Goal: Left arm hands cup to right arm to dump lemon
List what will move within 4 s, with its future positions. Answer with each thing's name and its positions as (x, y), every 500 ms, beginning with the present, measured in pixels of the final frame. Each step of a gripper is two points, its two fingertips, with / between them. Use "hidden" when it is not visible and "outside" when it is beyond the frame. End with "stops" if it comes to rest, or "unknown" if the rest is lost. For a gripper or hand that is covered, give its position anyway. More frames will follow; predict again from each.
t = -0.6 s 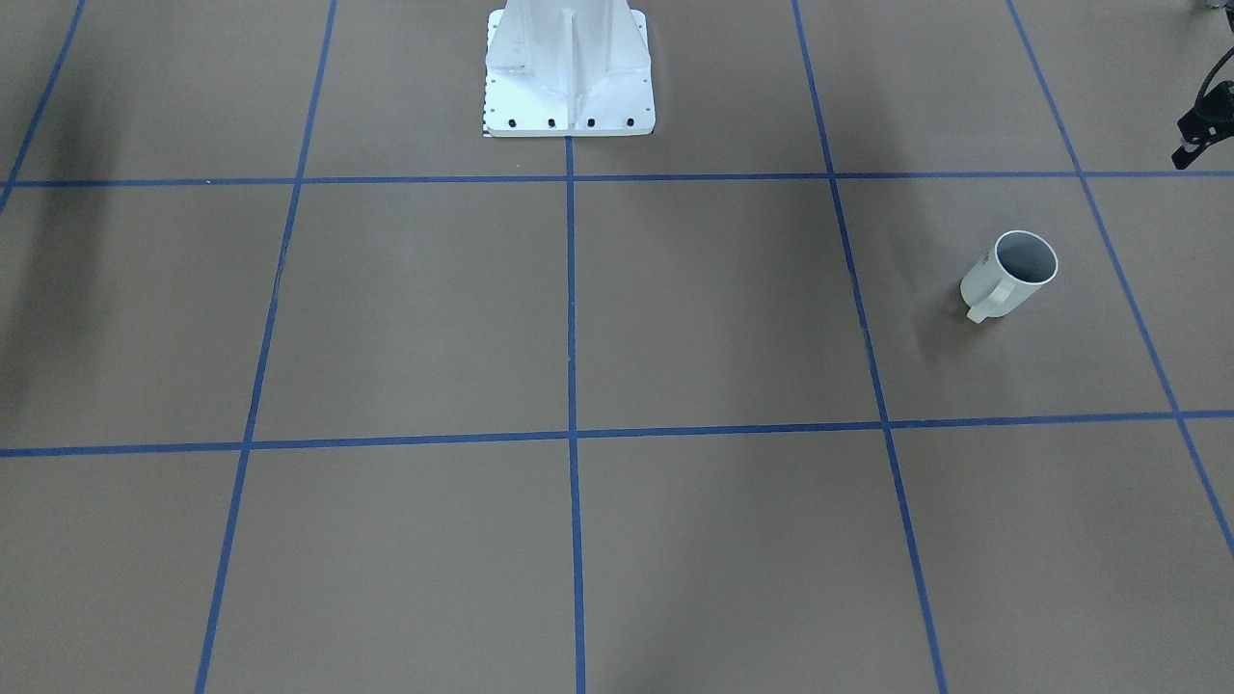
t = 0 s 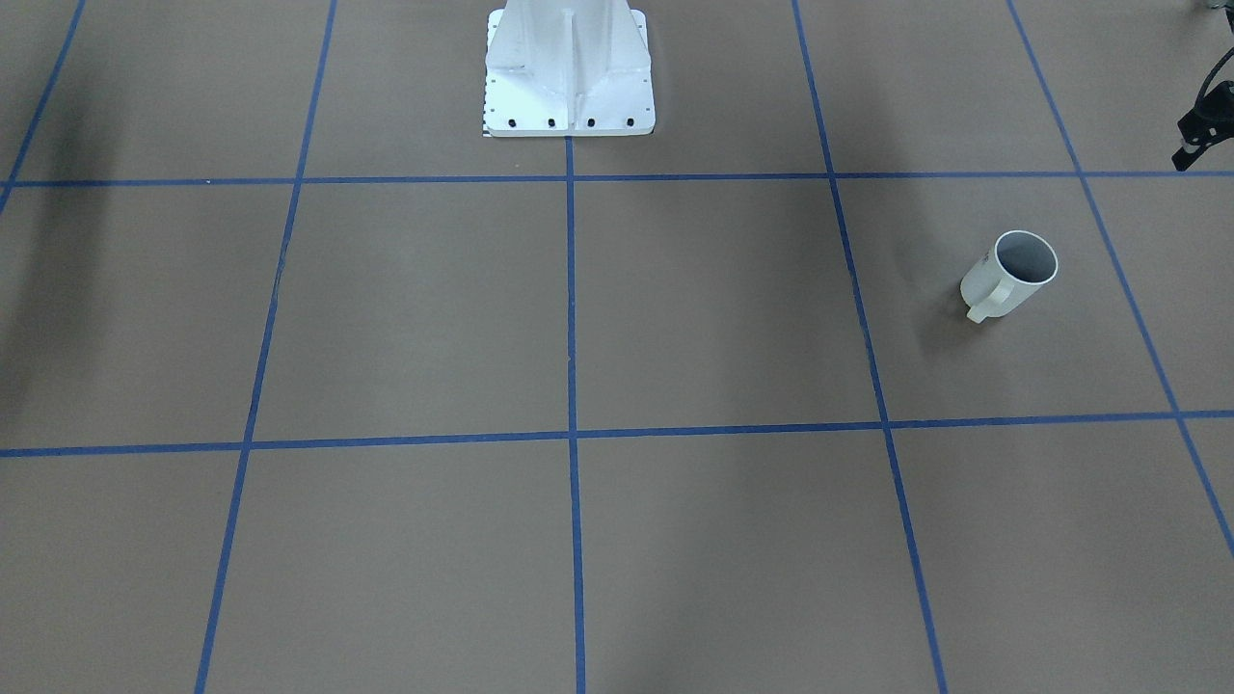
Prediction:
robot's left gripper: outside/(1179, 167) outside/(1179, 165) outside/(1180, 169) outside/(1186, 200) outside/(1197, 195) outside/(1218, 191) outside/(1222, 185) outside/(1220, 174) outside/(1220, 170)

